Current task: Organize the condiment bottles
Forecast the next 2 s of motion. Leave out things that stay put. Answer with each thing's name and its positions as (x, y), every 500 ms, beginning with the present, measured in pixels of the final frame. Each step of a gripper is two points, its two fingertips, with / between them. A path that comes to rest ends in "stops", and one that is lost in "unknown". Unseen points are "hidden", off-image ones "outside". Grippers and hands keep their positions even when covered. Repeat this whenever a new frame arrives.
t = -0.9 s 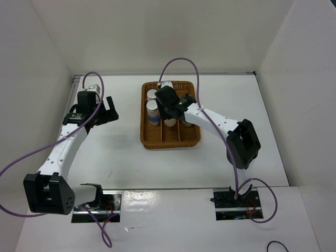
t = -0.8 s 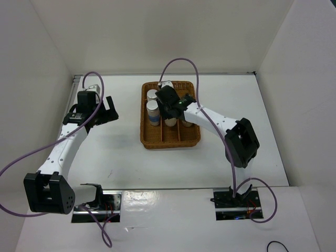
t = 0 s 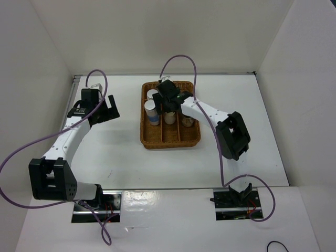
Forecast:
robot's left gripper: (102, 119)/(118, 114) (105, 119)/(121, 115) (104, 106)/(121, 104) (103, 101)/(120, 99) (104, 100)/(121, 99)
robot's right gripper: (161, 111)/(176, 106) (163, 98)/(181, 95) (183, 92)/(203, 92) (201, 92)/(220, 95) (211, 89)/(230, 94)

